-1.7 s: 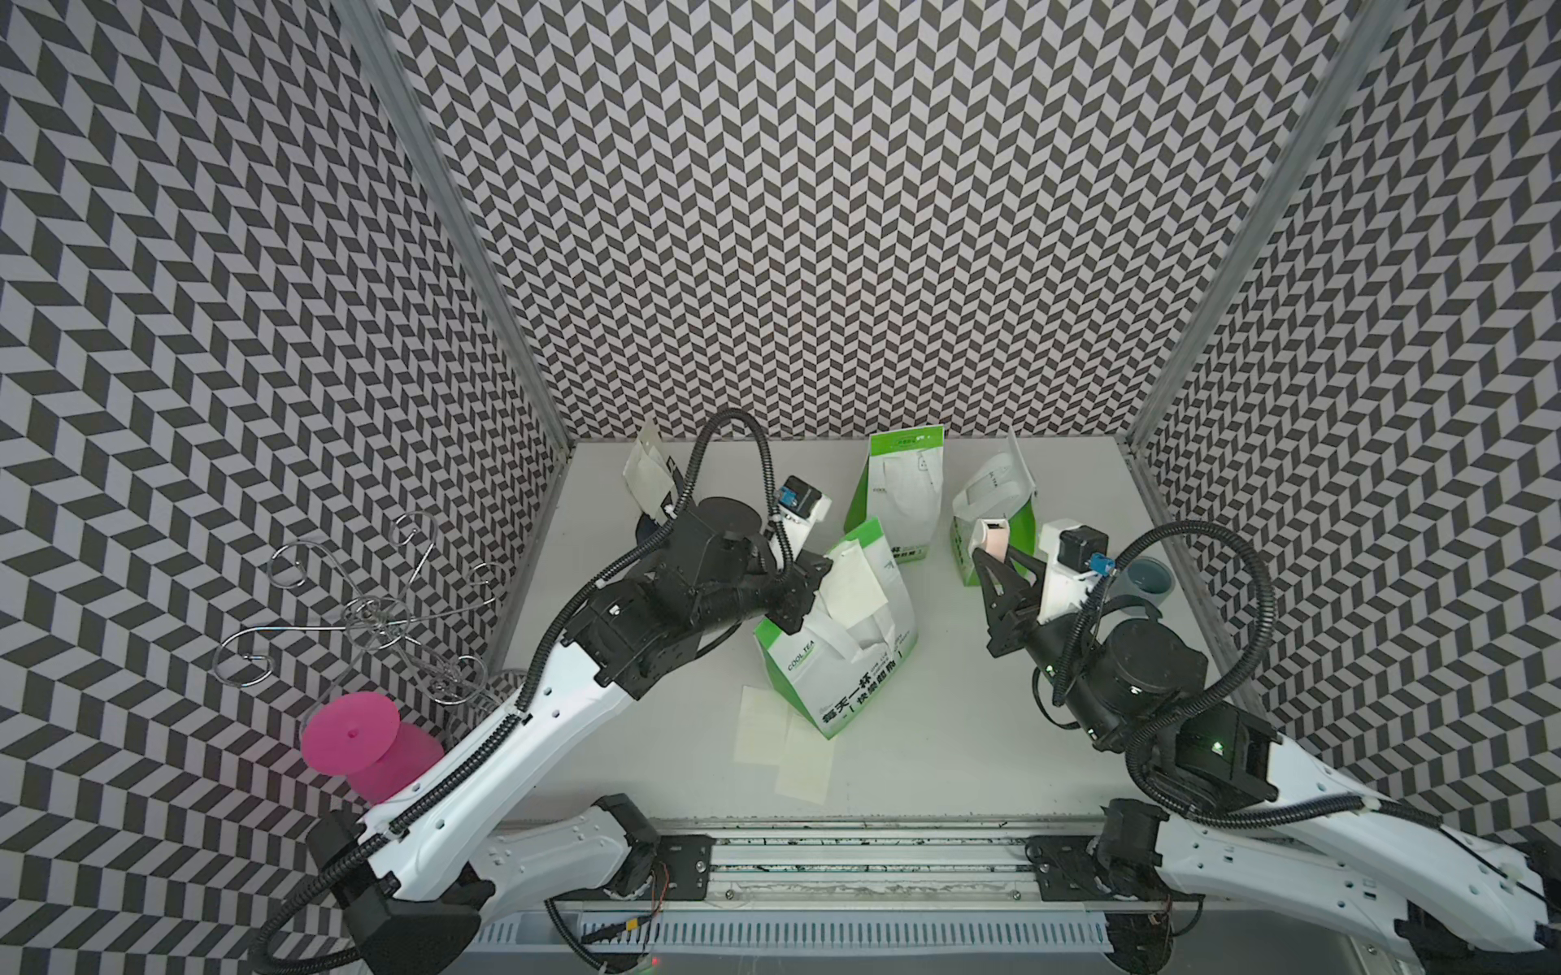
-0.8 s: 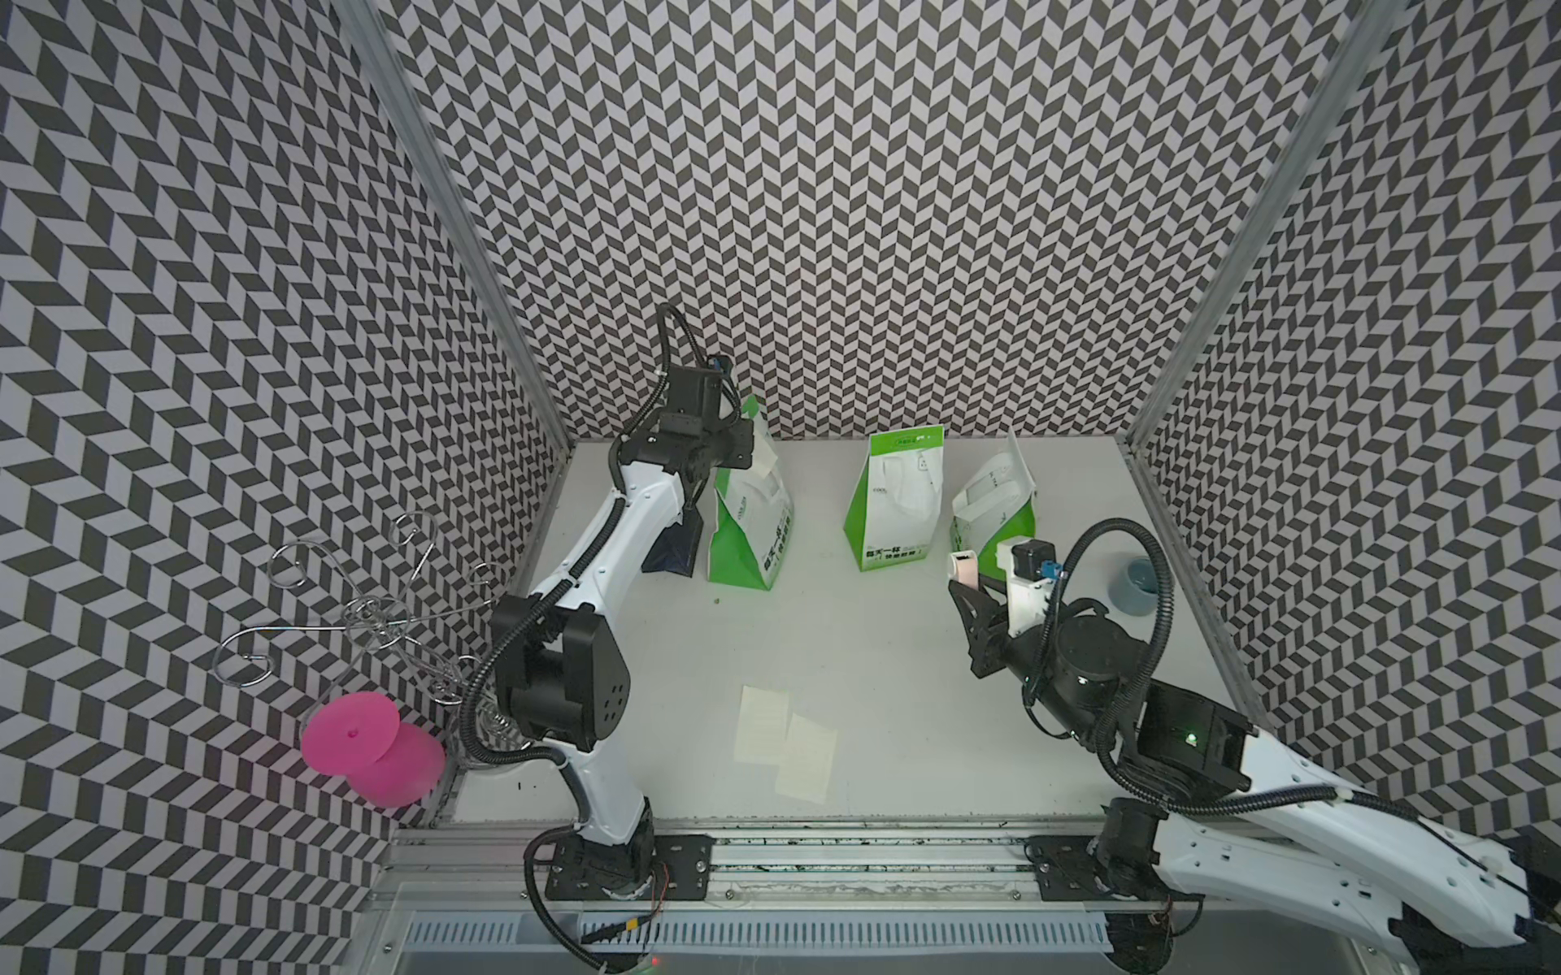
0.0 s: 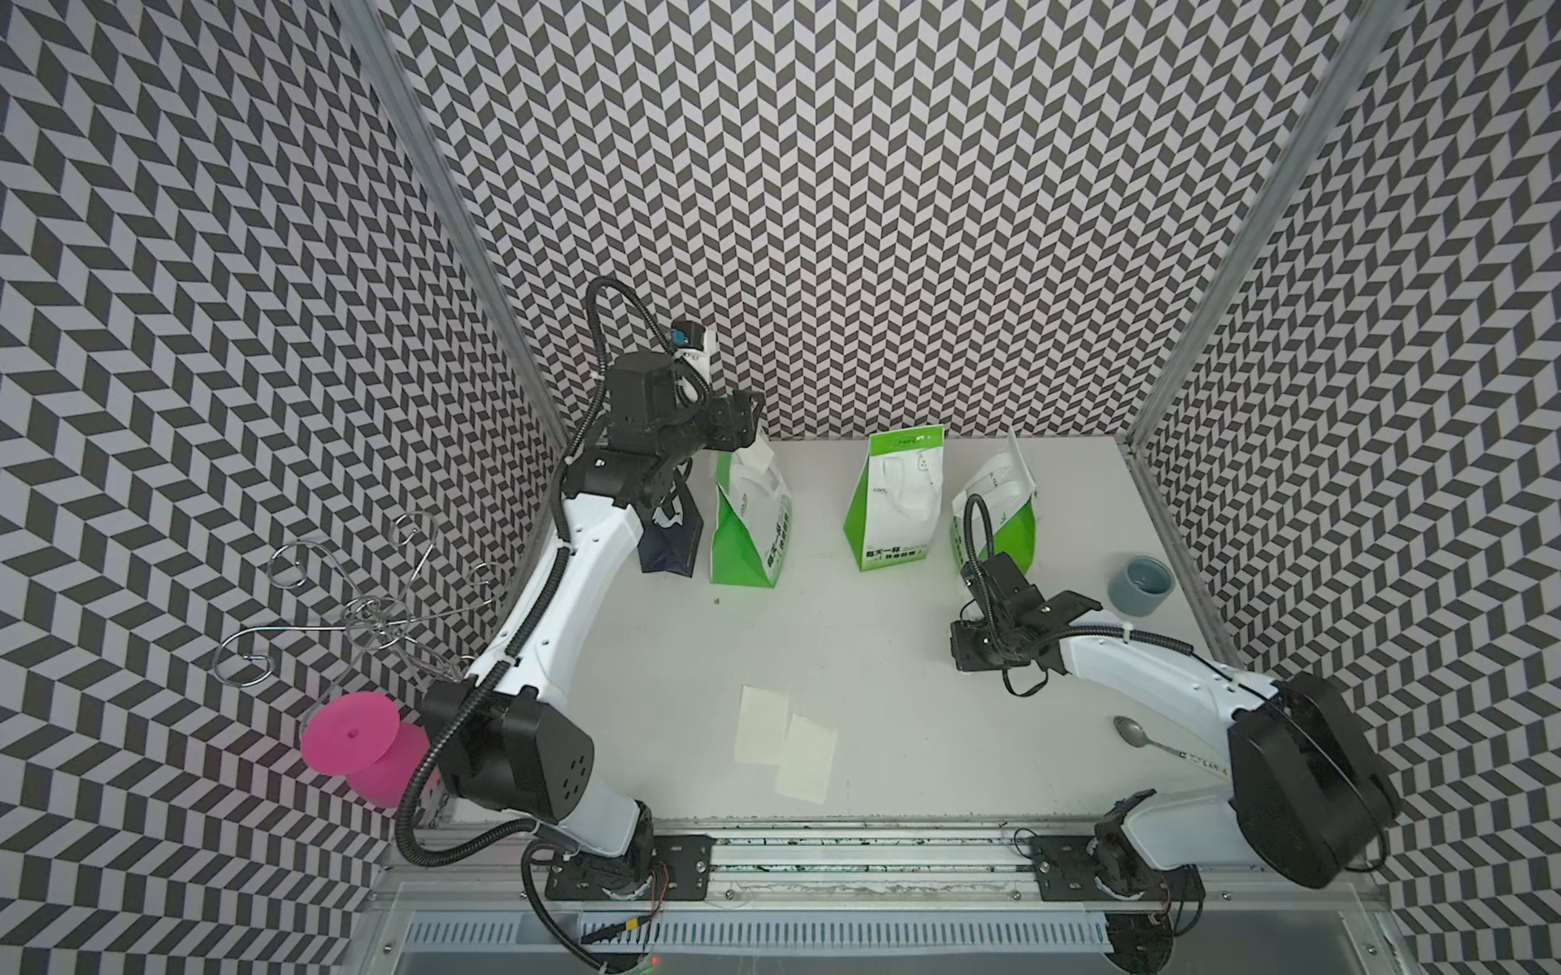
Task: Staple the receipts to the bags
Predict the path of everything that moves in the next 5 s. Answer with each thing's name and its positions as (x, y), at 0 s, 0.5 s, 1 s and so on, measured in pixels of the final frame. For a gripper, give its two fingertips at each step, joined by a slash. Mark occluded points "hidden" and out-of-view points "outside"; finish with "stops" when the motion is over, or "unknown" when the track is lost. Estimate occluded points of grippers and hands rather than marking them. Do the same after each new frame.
green and white bag: (895, 500) (895, 500) (895, 500) (895, 500) (895, 500) (895, 509) (880, 543) (865, 578) stops
robot's left gripper: (719, 396)/(763, 398) (748, 430)/(788, 436) (783, 431)/(823, 444) (849, 426)/(879, 441) (879, 436)/(893, 446) (888, 462)/(889, 462) (867, 510)/(867, 511) (843, 535)/(855, 551) (819, 499)/(851, 535) (723, 509)/(780, 548) (708, 532)/(763, 562)
robot's right gripper: (955, 650)/(969, 649) (949, 648)/(982, 648) (946, 584)/(988, 586) (955, 594)/(993, 595) (958, 590)/(995, 589) (959, 592)/(995, 592) (965, 592)/(1000, 590) (963, 597)/(997, 594) (943, 618)/(978, 608) (856, 796)/(889, 749) (789, 791)/(830, 735)

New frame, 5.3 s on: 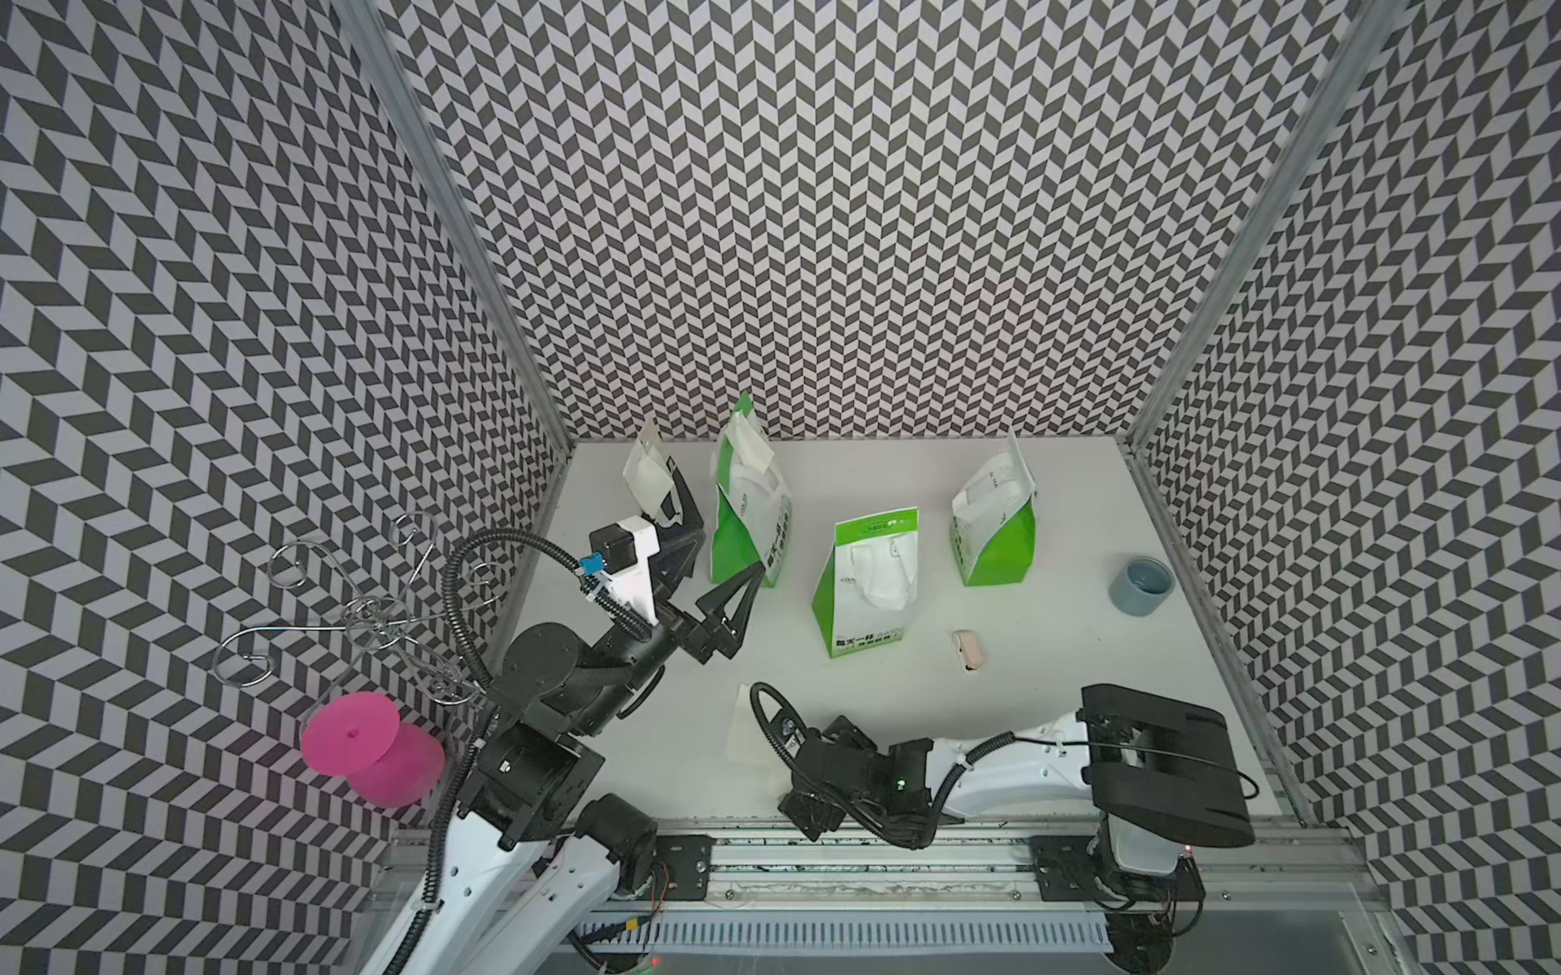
cream paper receipt: (807, 758) (795, 756) hidden (888, 706) (899, 697) (899, 698) (895, 689) (878, 686) (880, 690) (916, 635) (932, 584)
robot's left gripper: (707, 532)/(762, 561) (700, 534)/(757, 564) (718, 551)/(769, 581) (812, 643)/(840, 668) (866, 668)/(885, 691) (879, 679)/(892, 701) (895, 695)/(897, 699) (867, 685)/(867, 686) (865, 690)/(865, 691) (856, 646)/(876, 686) (797, 486)/(834, 511)
robot's right gripper: (782, 802)/(822, 742) (783, 789)/(810, 752) (848, 771)/(868, 747) (874, 715)/(899, 689) (871, 725)/(894, 696) (872, 727)/(897, 696) (868, 721)/(895, 688) (882, 717)/(916, 663) (895, 711)/(896, 670) (911, 635)/(912, 633) (957, 559)/(959, 558)

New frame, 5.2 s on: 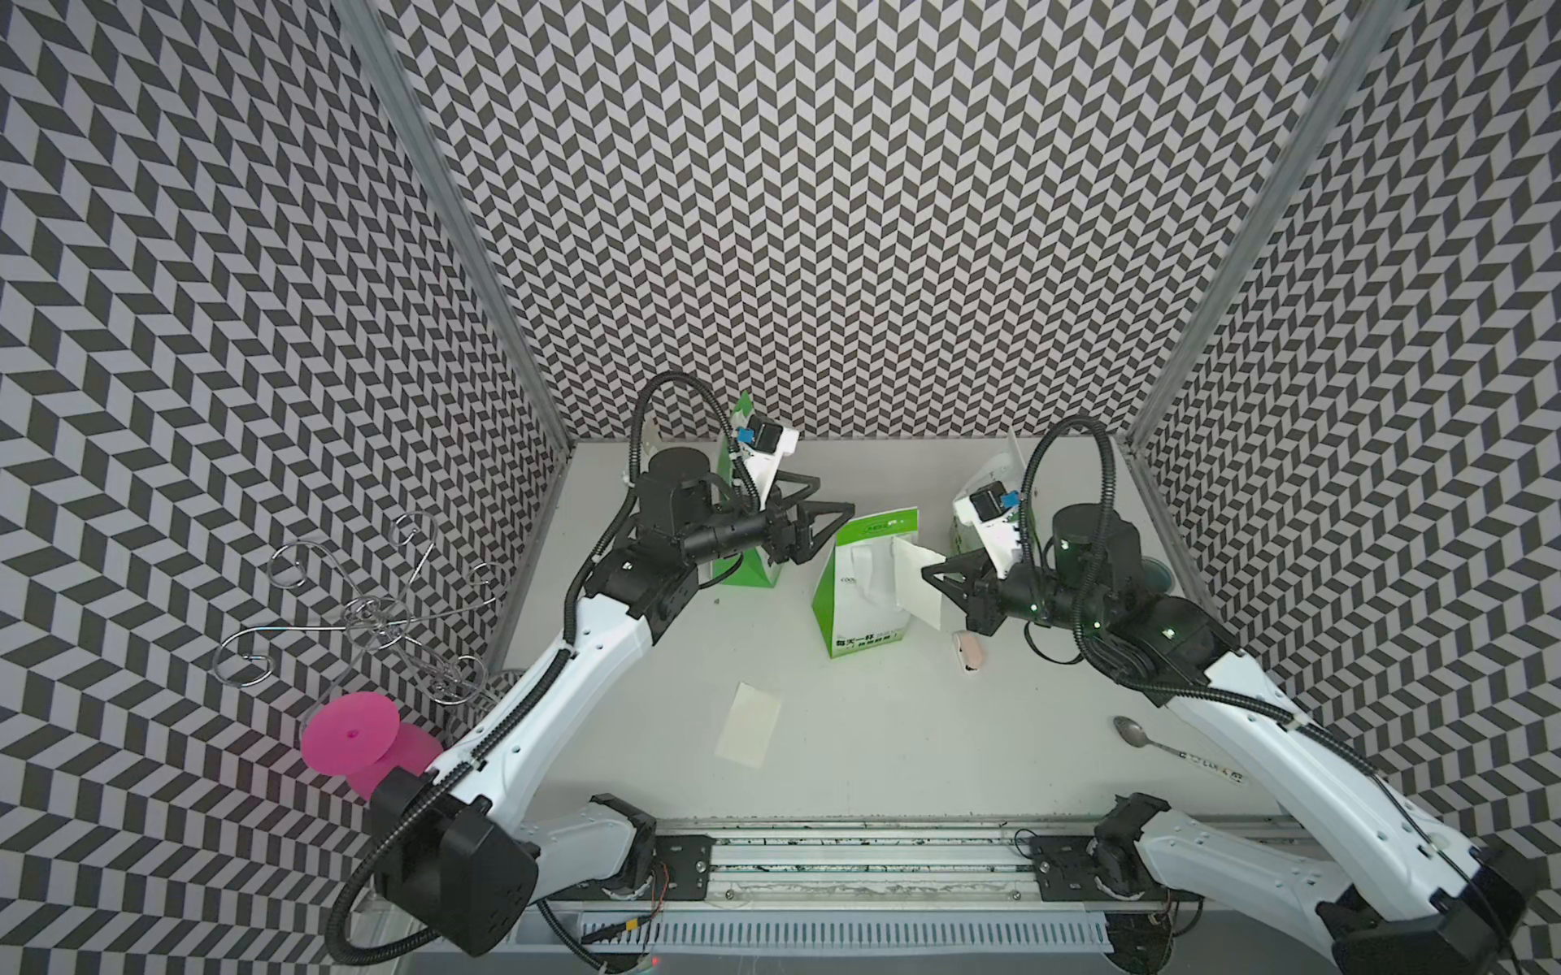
cream paper receipt: (920, 583) (890, 578) (886, 572) (883, 563) (885, 556) (888, 553) (885, 556) (888, 553) stops
robot's left gripper: (821, 483)/(853, 509) (864, 477)/(884, 504) (876, 501)/(887, 525) (875, 510)/(884, 531) (877, 508)/(886, 526) (875, 506)/(885, 523) (875, 511)/(882, 523) (876, 514)/(882, 524) (880, 515)/(884, 523) (881, 517)/(881, 518) (873, 514)/(873, 514)
robot's right gripper: (923, 571)/(925, 570) (897, 564)/(898, 563) (895, 556)/(897, 555) (893, 542)/(895, 541) (897, 535)/(898, 534) (894, 536)/(896, 535) (892, 538)/(893, 536) (894, 535)/(895, 534) (889, 530)/(891, 528) (890, 530)/(891, 529) (904, 532)/(945, 517)

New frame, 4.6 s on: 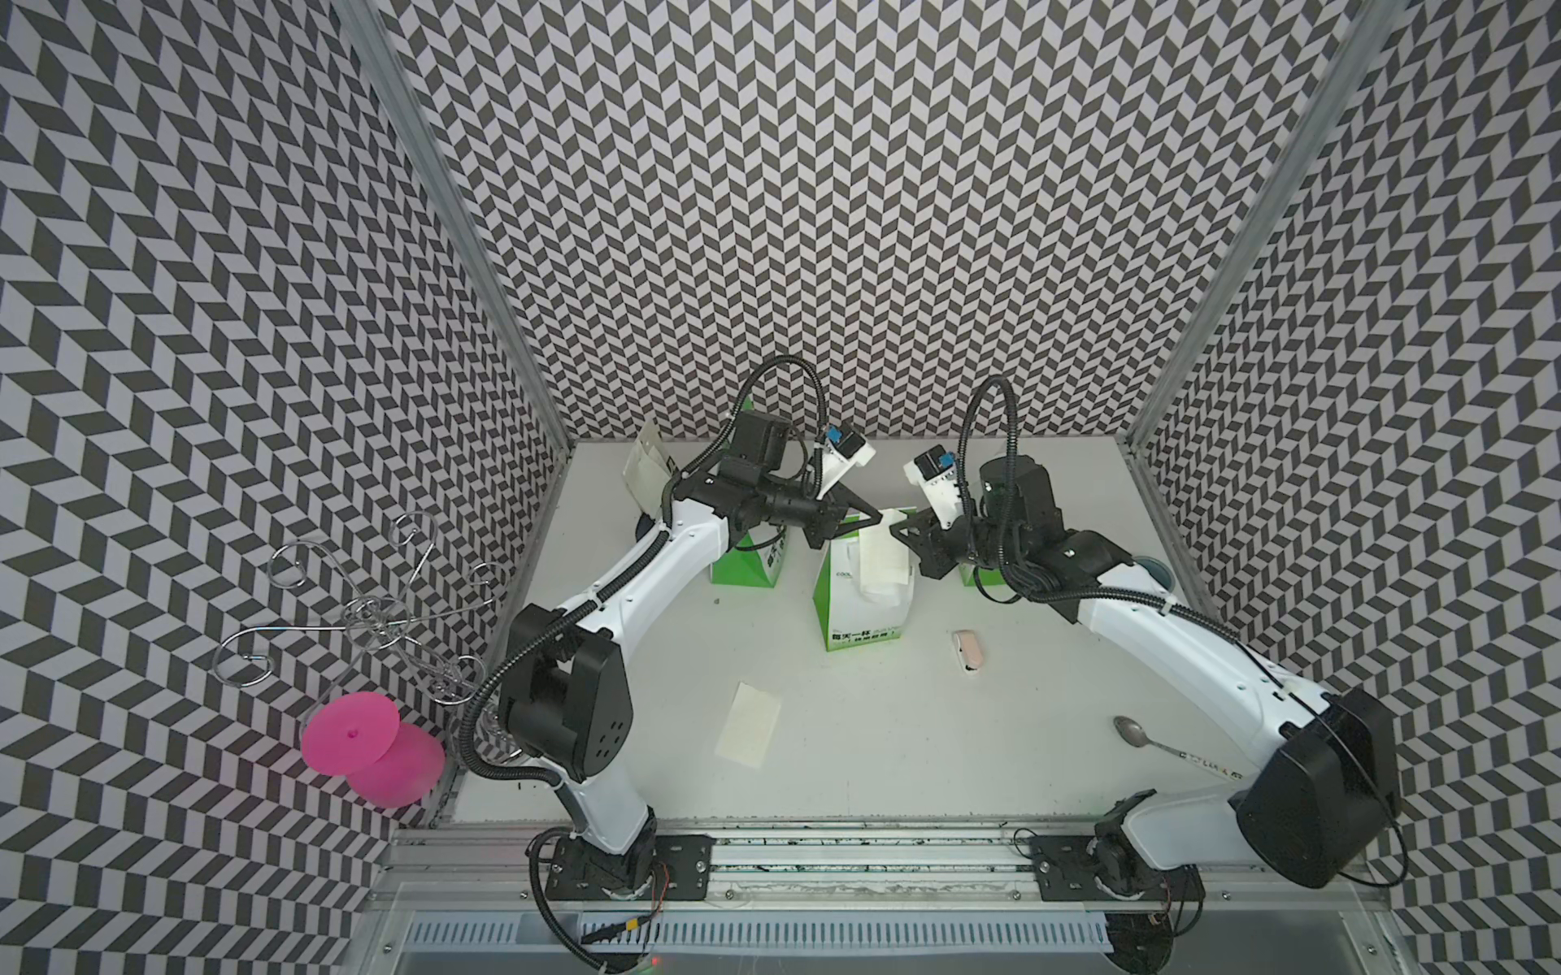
small pink stapler: (968, 651) (968, 651) (968, 651) (968, 651) (968, 651) (968, 651) hidden (920, 492) (900, 492) (883, 492) (883, 500)
robot's right gripper: (890, 529)/(892, 528) (920, 533)/(962, 521) (945, 614)/(991, 614) (948, 640)/(985, 638) (954, 645)/(984, 642) (958, 643)/(972, 642) (957, 541)/(973, 541) (905, 473)/(919, 472) (879, 474)/(893, 473) (871, 480)/(885, 479) (870, 492)/(884, 490)

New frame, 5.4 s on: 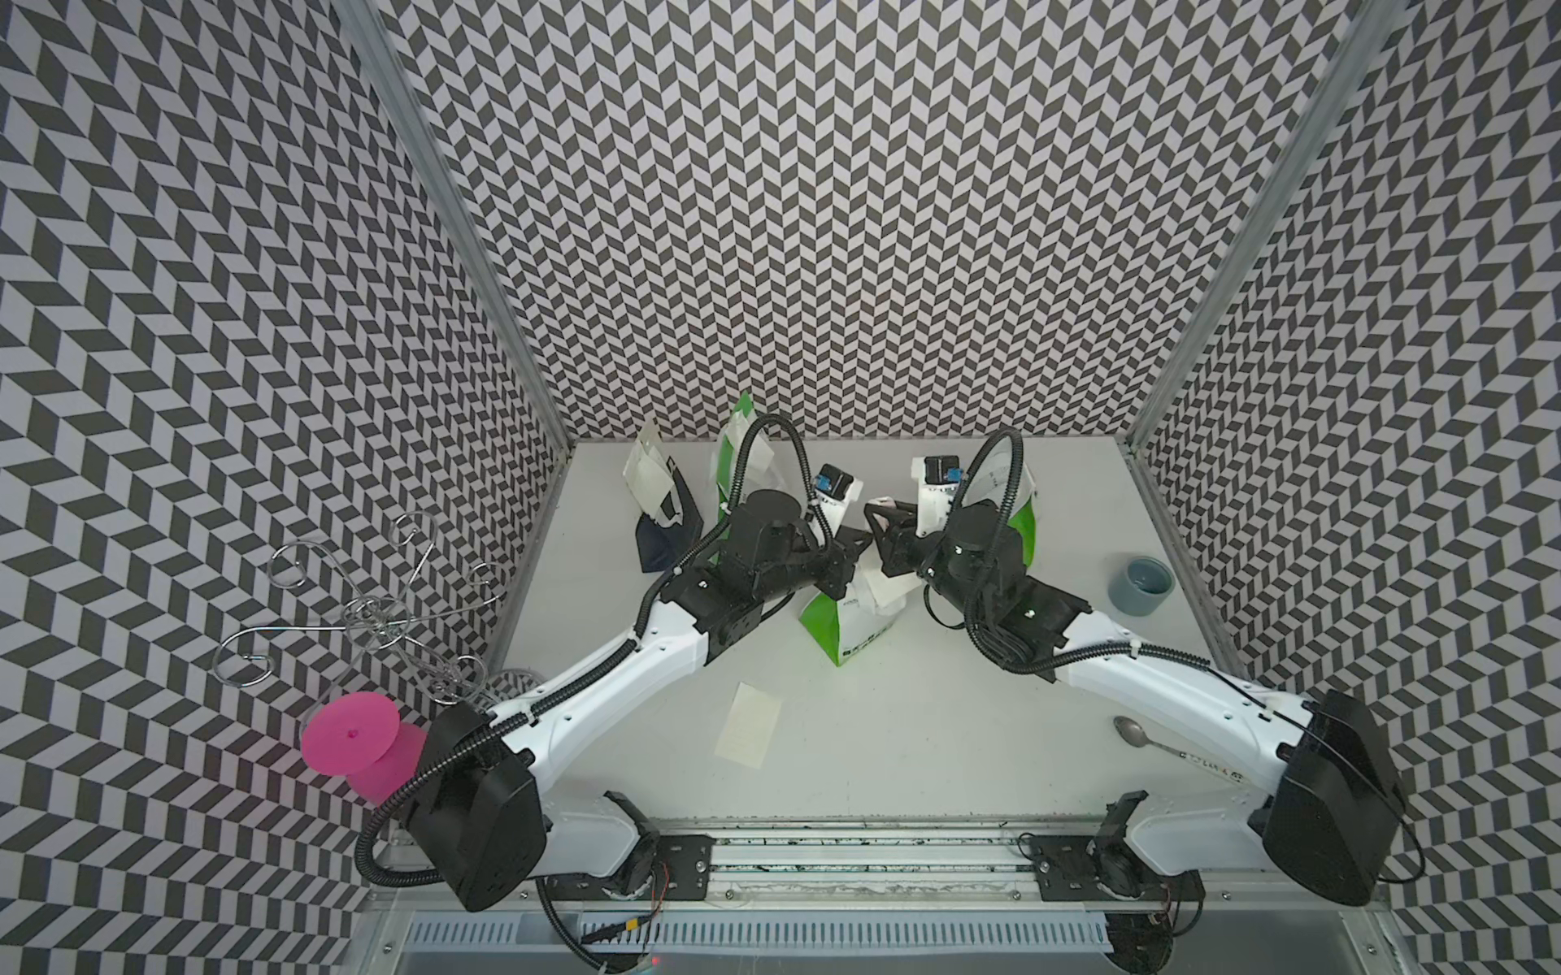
green and white bag: (856, 597) (861, 603) (877, 613) (883, 641) (884, 641) (885, 641) (887, 642) (883, 619) (878, 612) (873, 615) (833, 557)
small pink stapler: (883, 514) (896, 530) (907, 551) (912, 585) (911, 588) (911, 587) (910, 578) (906, 546) (904, 531) (916, 511) (945, 509)
cream paper receipt: (888, 568) (886, 582) (895, 598) (895, 636) (894, 639) (894, 640) (898, 632) (903, 600) (902, 587) (899, 583) (867, 516)
robot's left gripper: (871, 537)/(872, 538) (871, 541)/(872, 542) (888, 557)/(888, 558) (891, 592)/(891, 593) (891, 597)/(891, 598) (889, 595)/(890, 596) (887, 585)/(888, 586) (885, 552)/(886, 552) (888, 552)/(889, 553) (885, 553)/(886, 553) (838, 490)/(839, 490)
robot's right gripper: (866, 509)/(880, 507) (876, 531)/(919, 520) (924, 567)/(960, 530) (905, 609)/(923, 553) (889, 626)/(900, 574) (890, 604)/(894, 585) (896, 579)/(920, 533) (886, 527)/(920, 500) (886, 525)/(904, 513) (900, 503)/(915, 498) (946, 482)/(962, 481)

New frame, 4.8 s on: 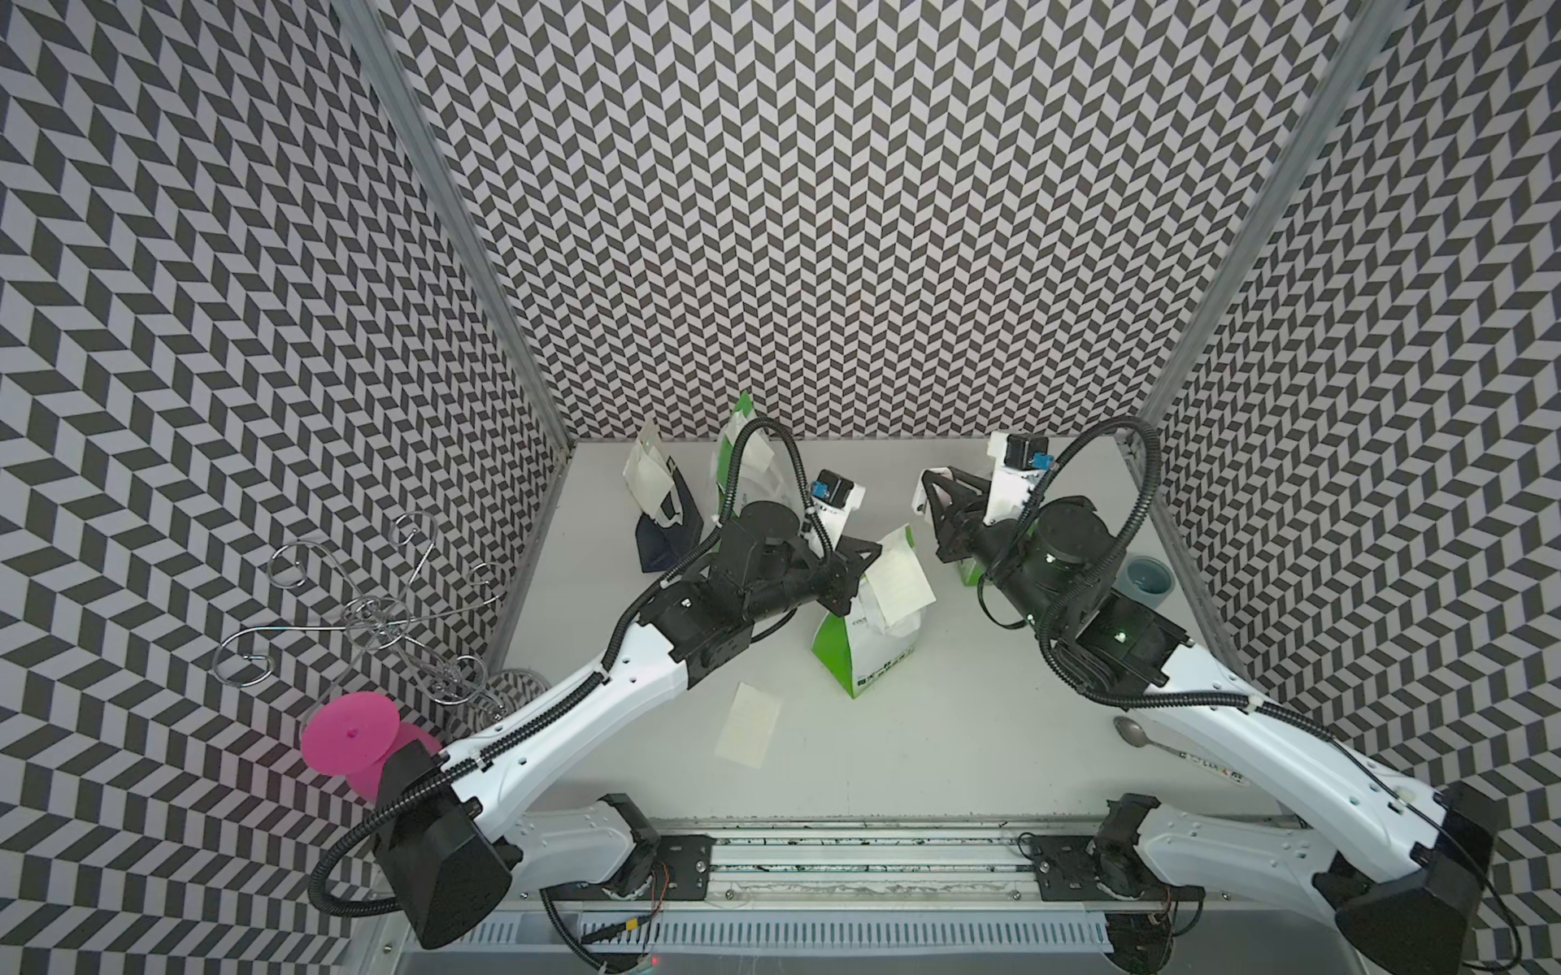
green and white bag: (871, 617) (835, 521) (841, 510) stops
green and white bag: (995, 519) (995, 519) (995, 519) (995, 519) (995, 519) (995, 519) (996, 521) (997, 526) (971, 568) (934, 630) (923, 652)
small pink stapler: (932, 490) (951, 546) (954, 618) (970, 672) (998, 690) stops
cream paper receipt: (898, 578) (863, 475) (864, 463) stops
robot's left gripper: (875, 545)/(876, 546) (841, 444)/(842, 444) (839, 437)/(849, 438) (830, 426)/(863, 430) (832, 404)/(865, 411) (799, 461)/(835, 475) (783, 515)/(817, 531) (783, 525)/(817, 541) (773, 527)/(809, 548) (764, 528)/(801, 552) (771, 554)/(807, 582)
robot's right gripper: (929, 473)/(945, 471) (948, 526)/(964, 524) (950, 595)/(965, 592) (963, 662)/(979, 661) (981, 674)/(1012, 676) (1005, 532)/(1068, 548) (1002, 452)/(1057, 468) (1022, 480)/(1034, 483) (1016, 505)/(1019, 506) (954, 621)/(958, 621) (907, 634)/(958, 632)

